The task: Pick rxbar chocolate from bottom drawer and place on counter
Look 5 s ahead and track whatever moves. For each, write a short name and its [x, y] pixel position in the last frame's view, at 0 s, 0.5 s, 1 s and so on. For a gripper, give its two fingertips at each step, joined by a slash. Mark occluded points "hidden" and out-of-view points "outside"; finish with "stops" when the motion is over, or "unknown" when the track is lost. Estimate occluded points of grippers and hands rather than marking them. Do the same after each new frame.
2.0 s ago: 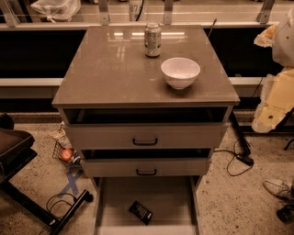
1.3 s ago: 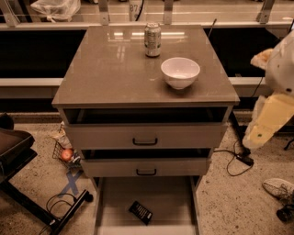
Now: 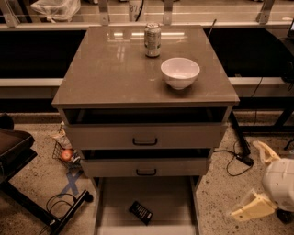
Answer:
robot gripper: [231, 214]/[254, 143] [231, 213]/[254, 142] [224, 213]/[249, 144] [200, 223]/[231, 164] [186, 230]/[220, 178] [178, 232]/[211, 184] [175, 230]/[207, 183] [166, 226]/[196, 184] [157, 221]/[185, 185] [151, 220]/[178, 187] [149, 219]/[175, 187]

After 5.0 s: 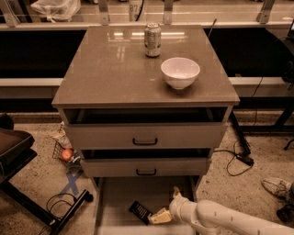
robot gripper: [149, 219]/[175, 187] [145, 219]/[170, 189] [143, 218]/[168, 191] [142, 221]/[166, 192] [140, 228]/[161, 197] [137, 228]/[159, 196] [132, 228]/[153, 196] [132, 228]/[153, 198] [133, 226]/[152, 198] [134, 222]/[151, 199] [138, 218]/[151, 199]

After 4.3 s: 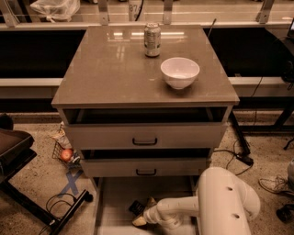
black rxbar chocolate bar: [141, 213] [143, 211] [146, 210] [150, 208] [158, 206] [160, 205] [160, 202] [158, 195] [155, 185] [150, 176] [143, 169]
robot gripper: [133, 223]/[151, 198] [136, 219]/[151, 199] [140, 216]/[151, 200] [144, 213]/[153, 200] [152, 210]/[159, 197] [155, 210]/[161, 196] [154, 207]/[160, 192] [152, 200]/[158, 185] [148, 190]/[155, 174] [142, 181]/[149, 164] [136, 174]/[143, 157]

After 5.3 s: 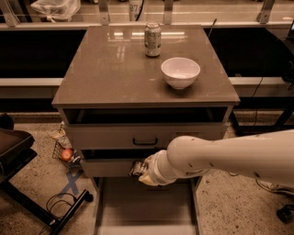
black rxbar chocolate bar: [147, 173] [142, 153] [138, 130] [134, 107] [130, 84] [123, 72] [117, 59] [110, 51] [108, 50] [105, 52] [103, 56]
robot gripper: [139, 179]/[147, 160] [135, 159]/[141, 142] [131, 137]/[137, 121] [127, 113]/[133, 100] [123, 89]/[130, 78] [118, 77]/[124, 67] [112, 65]/[118, 55] [107, 57]/[112, 47] [104, 56]/[110, 46] [102, 56]/[107, 47] [99, 60]/[104, 52]

